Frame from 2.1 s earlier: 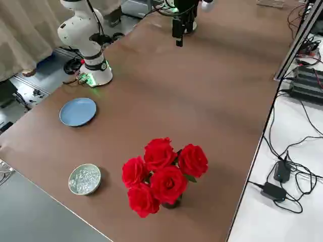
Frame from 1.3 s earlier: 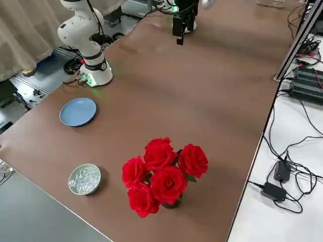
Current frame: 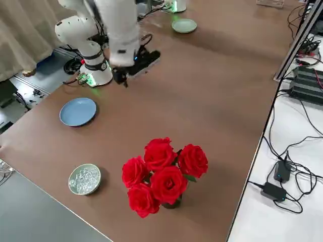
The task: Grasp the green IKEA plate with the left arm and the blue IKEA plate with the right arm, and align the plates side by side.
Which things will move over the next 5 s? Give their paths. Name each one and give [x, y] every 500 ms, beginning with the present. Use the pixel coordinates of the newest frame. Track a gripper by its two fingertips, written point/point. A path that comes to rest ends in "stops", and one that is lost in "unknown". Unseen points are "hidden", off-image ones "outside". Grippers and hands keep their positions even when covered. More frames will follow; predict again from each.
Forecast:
blue plate: [78, 112] [78, 112] [78, 112] [78, 112] [78, 112] [85, 114] [94, 115] [106, 113] [119, 109] [133, 105] [145, 100]
green plate: [184, 26] [184, 26] [184, 26] [184, 26] [184, 26] [185, 27] [186, 29] [187, 30] [189, 32] [190, 33] [192, 34]
left gripper: [126, 87]/[141, 71] [108, 102]/[121, 87] [90, 117]/[101, 103] [83, 121]/[91, 112] [84, 119]/[87, 115] [93, 120]/[95, 117] [103, 119]/[105, 117] [115, 117]/[117, 115] [128, 113]/[130, 111] [141, 109]/[143, 107] [153, 104]/[155, 102]
right gripper: outside outside [191, 25]/[194, 20] [188, 27]/[191, 23] [184, 31]/[186, 28] [187, 32]/[189, 30] [190, 34]/[191, 32] [191, 35]/[192, 34] [193, 36]/[194, 35] [194, 38]/[195, 36] [197, 39]/[198, 37]

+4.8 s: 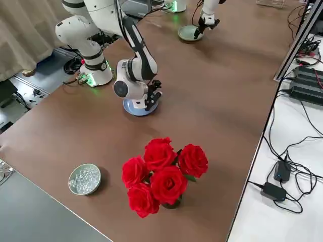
blue plate: [141, 103] [150, 96] [159, 90] [169, 83] [181, 80] [187, 76] [190, 73] [193, 72] [195, 70] [198, 69] [200, 67]
green plate: [191, 33] [194, 35] [197, 36] [200, 37] [202, 39] [205, 41] [208, 43] [210, 45] [213, 47] stops
left gripper: [149, 107]/[151, 105] [159, 101]/[160, 99] [168, 94]/[169, 92] [177, 88]/[179, 86] [186, 84]/[187, 82] [192, 81]/[193, 79] [195, 79]/[197, 77] [198, 76]/[200, 74] [201, 74]/[202, 72] [203, 72]/[205, 70] [205, 71]/[206, 69]
right gripper: [195, 38]/[196, 37] [199, 40]/[200, 38] [202, 41]/[203, 40] [206, 42]/[207, 41] [208, 44]/[209, 42] [210, 46]/[211, 45] [212, 49]/[213, 48] [213, 51]/[214, 50] [214, 53]/[215, 52] stops

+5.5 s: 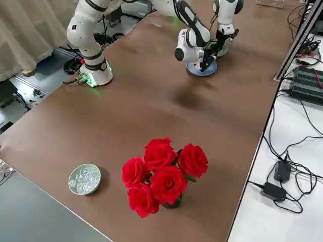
left gripper: [206, 69]/[208, 67] [206, 69]/[208, 67] [206, 69]/[208, 67] [207, 69]/[208, 67] [207, 69]/[208, 67] [207, 69]/[209, 66] [206, 70]/[210, 64] [205, 71]/[212, 63] [206, 70]/[214, 60] [208, 67]/[217, 56] [214, 65]/[222, 53]

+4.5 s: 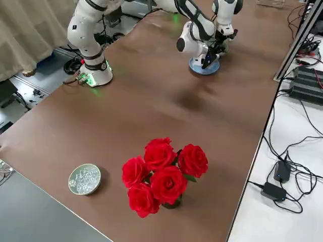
left gripper: [208, 67]/[217, 56] [214, 65]/[222, 53] [220, 63]/[228, 51] [224, 62]/[231, 50] [216, 69]/[222, 56] [209, 76]/[214, 61] [197, 68]/[204, 53] [185, 55]/[194, 41] [181, 48]/[191, 34] [182, 43]/[192, 30] [182, 41]/[192, 28]
right gripper: [214, 54]/[219, 49] [215, 54]/[220, 49] [216, 54]/[221, 49] [217, 54]/[222, 49] [219, 54]/[224, 49] [221, 54]/[225, 48] [223, 52]/[228, 47] [226, 51]/[230, 44] [232, 36]/[236, 30] [240, 14]/[243, 8] outside

